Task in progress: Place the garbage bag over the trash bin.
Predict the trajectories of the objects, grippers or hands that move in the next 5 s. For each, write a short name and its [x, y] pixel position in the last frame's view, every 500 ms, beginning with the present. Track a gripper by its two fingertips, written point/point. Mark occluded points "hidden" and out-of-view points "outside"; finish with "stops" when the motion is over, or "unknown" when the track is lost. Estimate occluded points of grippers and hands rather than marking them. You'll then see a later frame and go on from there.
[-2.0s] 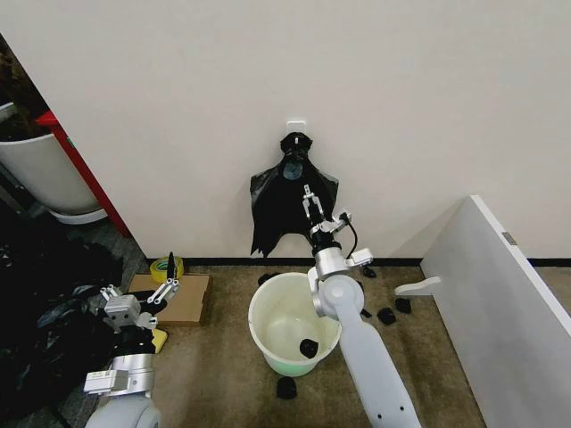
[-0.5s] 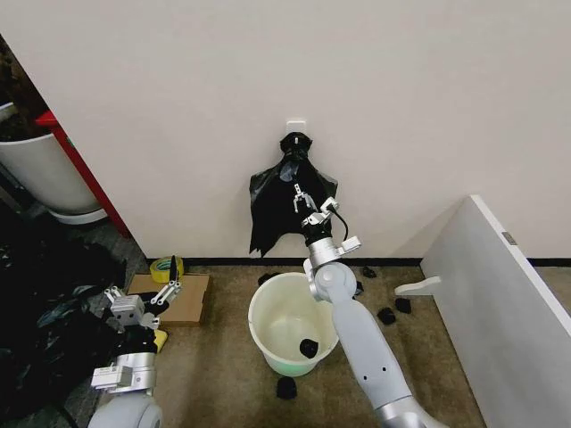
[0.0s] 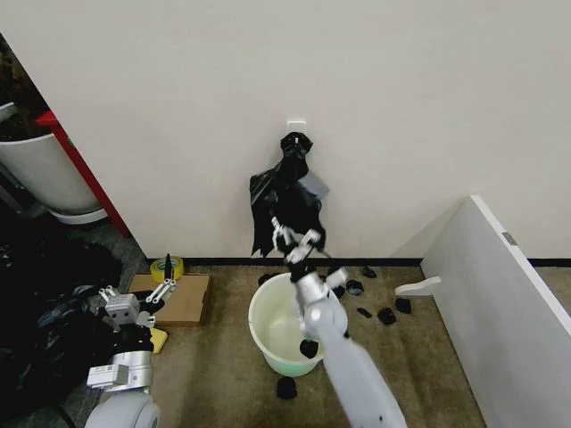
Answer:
black garbage bag with gray patches: [288, 200] [291, 202] [294, 205] [294, 205] [294, 204] [293, 205] [292, 208] [289, 216] [291, 220] stops
robot's left gripper: [126, 262]/[171, 258] [120, 262]/[166, 256] [117, 260]/[163, 255] [114, 260]/[161, 254] [114, 261]/[160, 255] [108, 262]/[155, 255] [110, 263]/[156, 255] [111, 262]/[157, 255] [110, 258]/[157, 251] stops
robot's right gripper: [296, 175]/[296, 175] [267, 218]/[267, 218] [259, 290]/[255, 293] [286, 236]/[276, 231] [290, 223]/[278, 203] [289, 217]/[280, 207] [287, 208]/[287, 208] [285, 210]/[285, 210] [286, 273]/[286, 273] [287, 310]/[283, 314] [307, 288]/[290, 308]

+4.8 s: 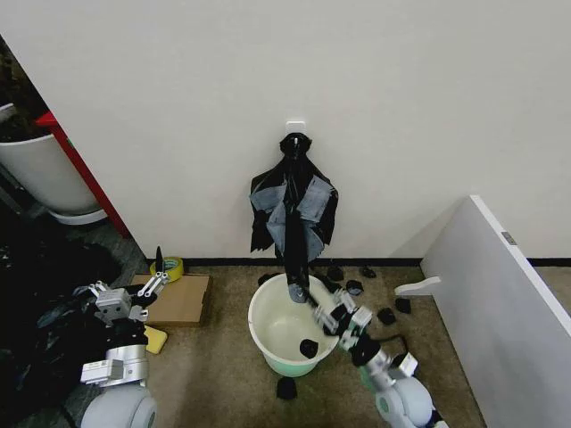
black garbage bag with gray patches: [294, 223] [295, 222] [295, 221] [296, 221] [296, 222] [294, 224] [291, 226] [294, 226] [295, 226] [296, 226] [288, 237]
robot's left gripper: [107, 257]/[155, 250] [111, 257]/[158, 250] [108, 258]/[155, 252] [111, 258]/[157, 251] [136, 236]/[178, 233] [208, 224]/[239, 231] [235, 223]/[260, 230] [247, 232]/[272, 241] [260, 235]/[283, 248] [274, 230]/[287, 236] [289, 231]/[289, 231]
robot's right gripper: [294, 301]/[283, 313] [333, 258]/[304, 272] [331, 237]/[307, 246] [320, 242]/[314, 245] [317, 238]/[317, 238] [313, 231]/[313, 231] [313, 230]/[313, 230] [310, 230]/[310, 230] stops

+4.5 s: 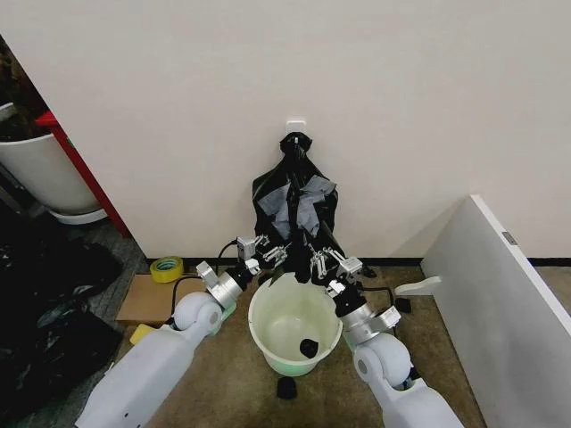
black garbage bag with gray patches: [296, 226] [288, 237] [280, 247] [275, 261] [288, 262] [293, 268] [294, 290] [294, 313] [290, 328] [286, 342] [286, 345]
robot's left gripper: [274, 230]/[287, 236] [289, 231]/[289, 231] [267, 222]/[267, 222] [242, 241]/[243, 241] [234, 254]/[234, 254] [248, 245]/[248, 245] [249, 266]/[249, 266] [240, 310]/[240, 310] [226, 326]/[226, 326] [225, 340]/[225, 340] [227, 346]/[227, 346]
robot's right gripper: [307, 231]/[307, 231] [307, 231]/[307, 232] [313, 240]/[312, 240] [315, 272]/[315, 272] [307, 317]/[307, 317] [344, 273]/[344, 273] [340, 293]/[340, 293] [349, 349]/[349, 349] [347, 371]/[347, 371] [351, 373]/[351, 373] [345, 359]/[345, 359]

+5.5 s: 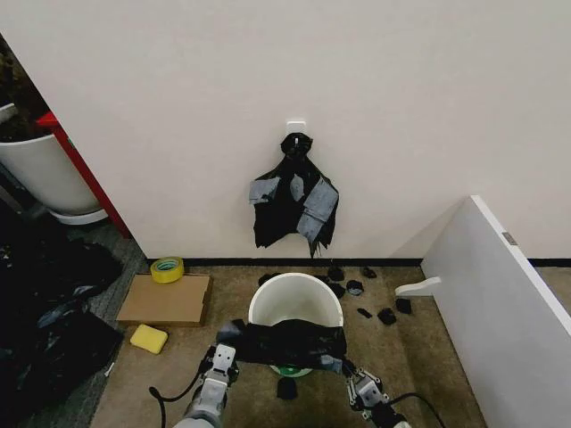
pale green trash bin: [295, 324] [295, 324] [295, 324] [295, 324] [295, 324] [295, 324] [295, 324] [295, 324] [300, 326] [307, 329] [312, 330]
robot's left gripper: [225, 342]/[228, 343] [192, 348]/[215, 355] [171, 336]/[211, 349] [196, 346]/[228, 363] [216, 359]/[235, 394] [194, 300]/[221, 327] [191, 271]/[222, 292] [160, 257]/[196, 265] [154, 261]/[192, 265] [156, 264]/[193, 267] [159, 263]/[197, 266]
robot's right gripper: [339, 359]/[337, 361] [348, 365]/[335, 387] [360, 340]/[340, 382] [347, 315]/[320, 349] [340, 315]/[313, 348] [359, 282]/[328, 307] [345, 271]/[320, 281] [327, 284]/[312, 296] [329, 293]/[324, 295] [341, 312]/[341, 312] [358, 328]/[358, 328]

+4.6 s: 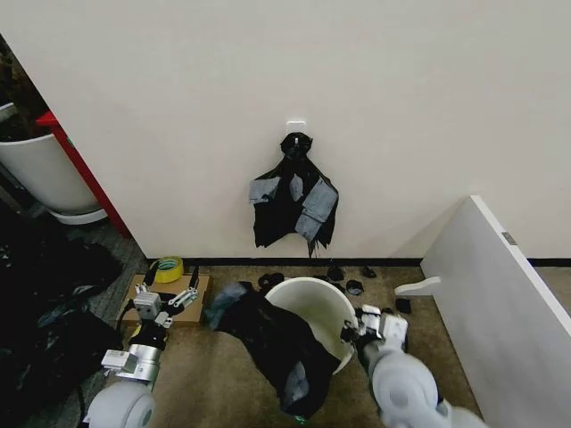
black garbage bag with gray patches: [275, 345] [282, 337] [288, 329] [293, 322] [293, 322] [293, 322] [294, 321] [297, 321] [302, 317] [309, 318] [309, 318]
pale green trash bin: [308, 329] [314, 330] [319, 331] stops
robot's left gripper: [158, 264]/[195, 267] [157, 263]/[195, 267] [155, 265]/[193, 267] [156, 266]/[194, 268] [156, 268]/[194, 270] [159, 272]/[196, 273] [172, 274]/[208, 275] [214, 279]/[245, 278] [250, 303]/[282, 303] [264, 303]/[296, 303] [276, 303]/[308, 306]
robot's right gripper: [348, 321]/[347, 321] [356, 331]/[356, 331] [362, 341]/[358, 337] [381, 311]/[357, 298] [325, 302]/[288, 310] [306, 297]/[271, 312] [316, 307]/[299, 313] [322, 312]/[322, 312] [322, 311]/[322, 311] [342, 305]/[341, 305] [338, 308]/[338, 308]

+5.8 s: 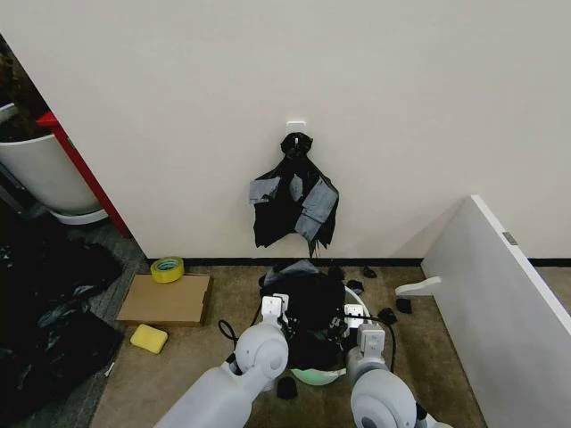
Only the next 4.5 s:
black garbage bag with gray patches: [306, 317] [302, 320] [292, 309] [290, 303] [285, 302] [281, 300] [277, 298] [274, 293] [271, 287] [272, 288]
pale green trash bin: [321, 332] [310, 330] [291, 351] [281, 330] [277, 319] [273, 308] [270, 297] [268, 291] stops
robot's left gripper: [280, 315]/[294, 317] [273, 317]/[273, 317] [246, 318]/[246, 318] [240, 283]/[240, 283] [238, 272]/[238, 272] [229, 273]/[229, 273] [229, 269]/[229, 269] [225, 272]/[226, 272] stops
robot's right gripper: [336, 309]/[335, 309] [331, 301]/[331, 301] [340, 282]/[340, 282] [342, 319]/[341, 319] [320, 341]/[315, 343] [338, 327]/[316, 343] [351, 324]/[317, 331] [345, 303]/[316, 313] [351, 277]/[325, 280] [304, 317]/[272, 348]

